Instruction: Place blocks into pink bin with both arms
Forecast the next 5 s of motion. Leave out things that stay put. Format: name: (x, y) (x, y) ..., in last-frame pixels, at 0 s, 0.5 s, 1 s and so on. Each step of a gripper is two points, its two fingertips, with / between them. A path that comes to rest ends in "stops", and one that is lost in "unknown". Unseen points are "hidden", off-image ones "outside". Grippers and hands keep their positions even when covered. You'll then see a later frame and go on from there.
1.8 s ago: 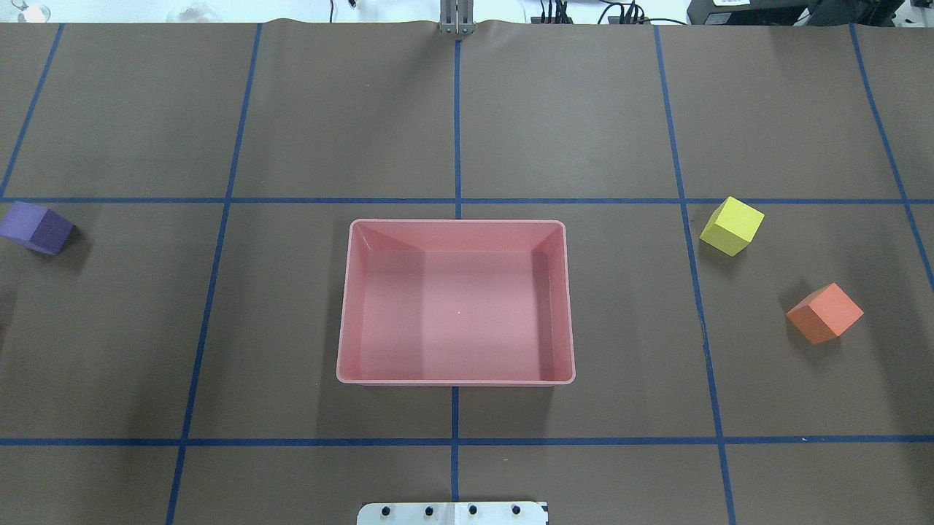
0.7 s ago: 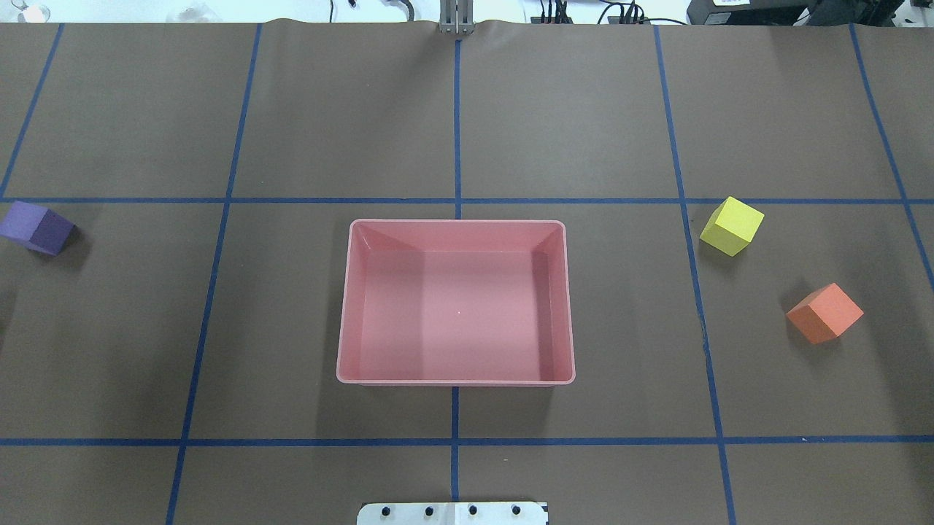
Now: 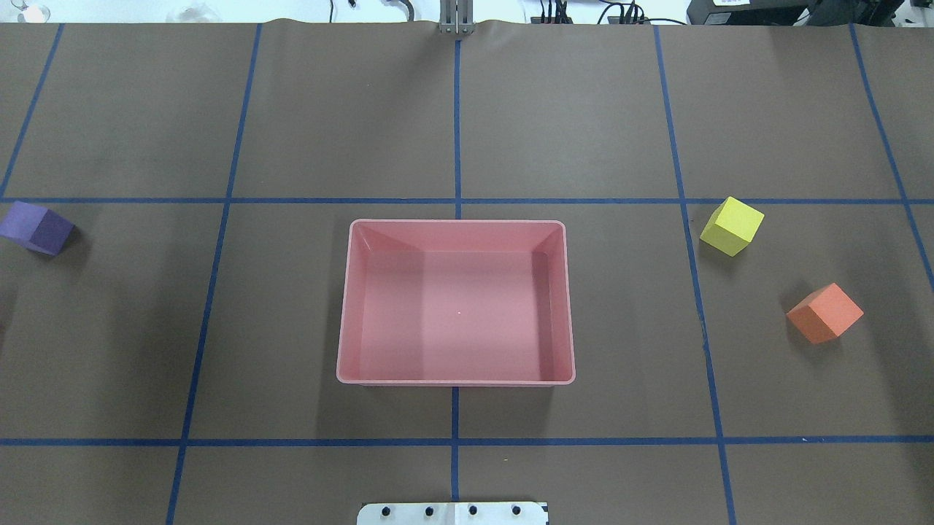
purple block: (37, 227) (37, 227) (37, 227) (37, 227) (34, 229) (46, 213) (76, 199) (188, 211) (339, 262) (455, 333) (459, 338)
robot's left gripper: outside outside/(30, 200) (7, 202)/(49, 216) (8, 210)/(52, 223) (11, 215)/(52, 229) (31, 210)/(58, 220) (64, 186)/(92, 194) (179, 207)/(209, 204) (340, 256)/(374, 246) (432, 323)/(474, 313) (427, 332)/(484, 320)
robot's right gripper: outside outside outside outside outside outside outside outside outside (914, 218)/outside (835, 221)/(887, 209)

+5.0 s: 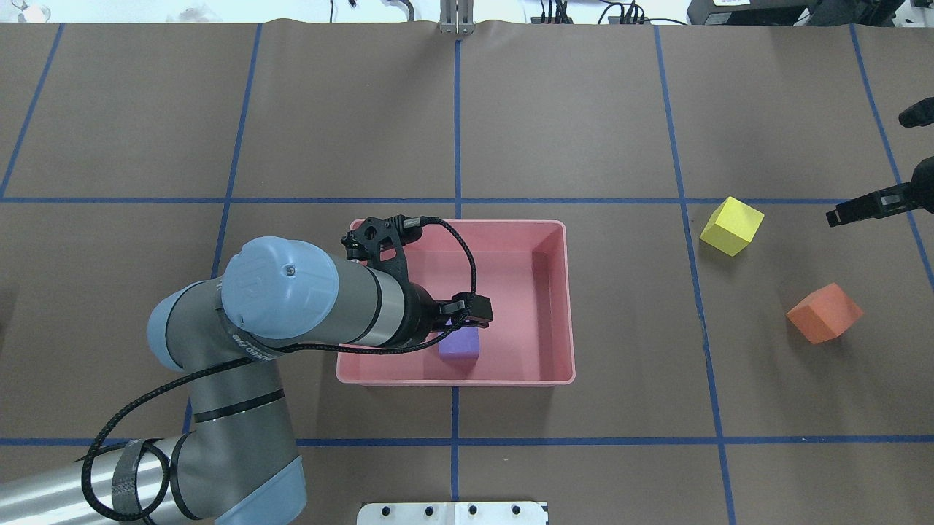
yellow block: (731, 226) (731, 226) (731, 226) (731, 226) (731, 226) (727, 216) (714, 208) (670, 233) (573, 279) (510, 298) (522, 304)
robot's left gripper: (427, 332)/(484, 320) (426, 332)/(483, 320) (426, 332)/(483, 321) (425, 333)/(483, 321) (423, 333)/(480, 321) (419, 328)/(476, 318) (305, 293)/(361, 294) (138, 259)/(186, 283) (27, 225)/(65, 257) outside/(4, 249) outside
robot's right gripper: (829, 220)/(881, 207) (764, 228)/(802, 199) (749, 240)/(780, 205) (738, 239)/(769, 206) (724, 244)/(754, 212) (717, 236)/(737, 215) (696, 219)/(723, 207) (647, 234)/(682, 234) (547, 274)/(587, 280) (487, 292)/(531, 300) (490, 276)/(553, 287)

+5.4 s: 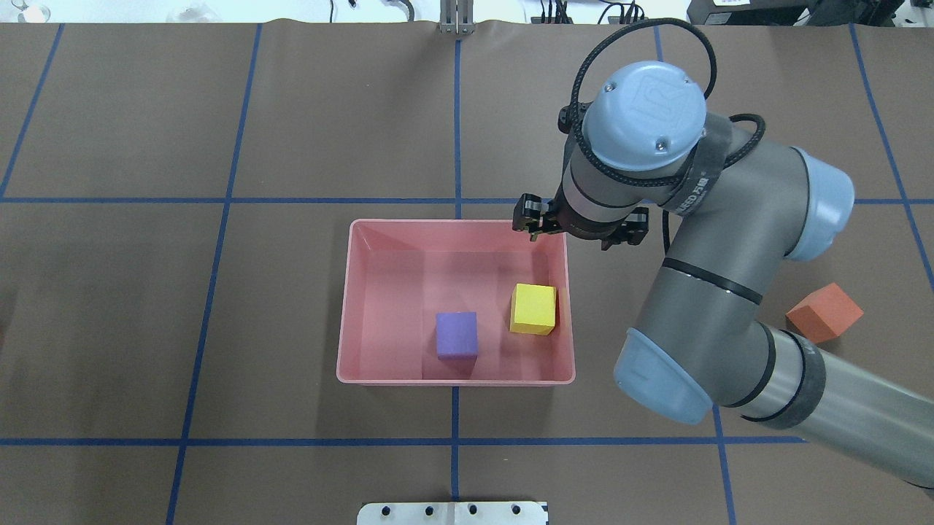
light pink block: hidden hidden hidden hidden hidden hidden hidden hidden (74, 226) (227, 231) (361, 264)
robot's left gripper: outside outside outside outside outside outside outside outside/(4, 287) (44, 230)/(75, 227) (223, 225)/(255, 214) (374, 268)/(410, 256)
robot's right gripper: (535, 237)/(600, 244) (561, 230)/(627, 235) (567, 232)/(632, 237) (573, 233)/(638, 238) (579, 234)/(644, 237) (585, 238)/(650, 239) (586, 236)/(651, 238) (609, 223)/(675, 221) (674, 222)/(737, 212) (744, 233)/(803, 221) (822, 242)/(878, 223)

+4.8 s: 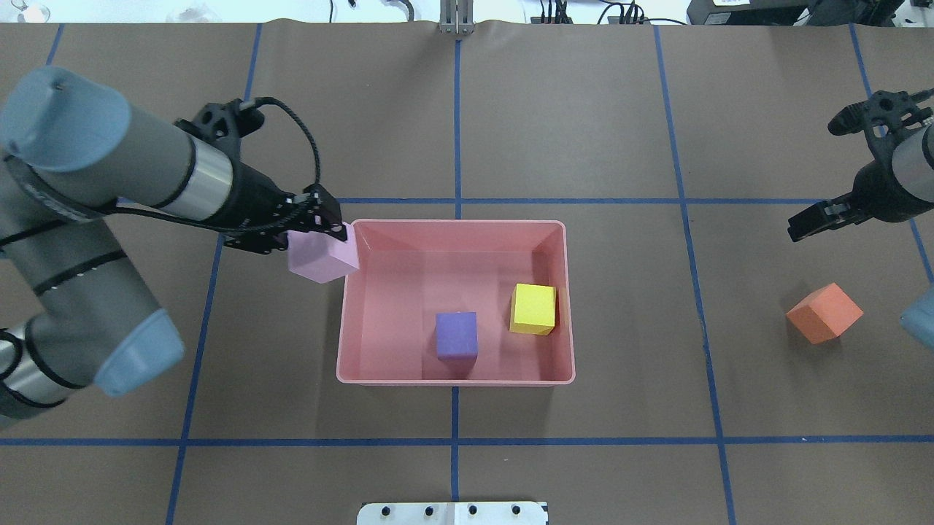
light pink block: (323, 251) (404, 279) (439, 279) stops
orange block: (825, 314) (825, 314) (825, 314) (825, 314) (822, 310) (812, 294) (801, 278) (748, 241) (619, 240) (515, 250) (483, 261)
robot's left gripper: (309, 246)/(342, 234) (390, 288)/(442, 273) (390, 296)/(448, 280) (390, 297)/(448, 281) (390, 297)/(448, 281) (387, 295)/(446, 280) (297, 284)/(356, 281) (147, 245)/(201, 262) (21, 203)/(70, 234) outside/(17, 229) outside/(15, 229)
robot's right gripper: (791, 236)/(848, 219) (841, 253)/(895, 231) (833, 267)/(882, 246) (819, 307)/(864, 284) (816, 326)/(859, 302) (805, 325)/(835, 308) (790, 297)/(819, 285) (731, 245)/(766, 241) (594, 242)/(634, 245) (494, 246)/(535, 253) (475, 238)/(534, 251)

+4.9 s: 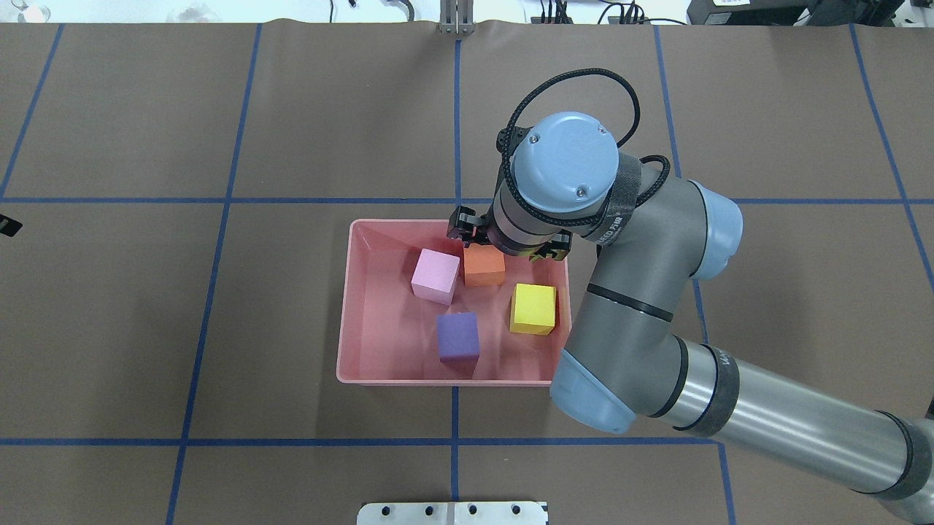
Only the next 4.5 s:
robot's left gripper: outside/(16, 229) outside outside outside outside stops
robot's right gripper: (472, 242)/(529, 253) (530, 201)/(590, 212) (656, 150)/(716, 154) (795, 138)/(854, 134) outside outside outside outside stops

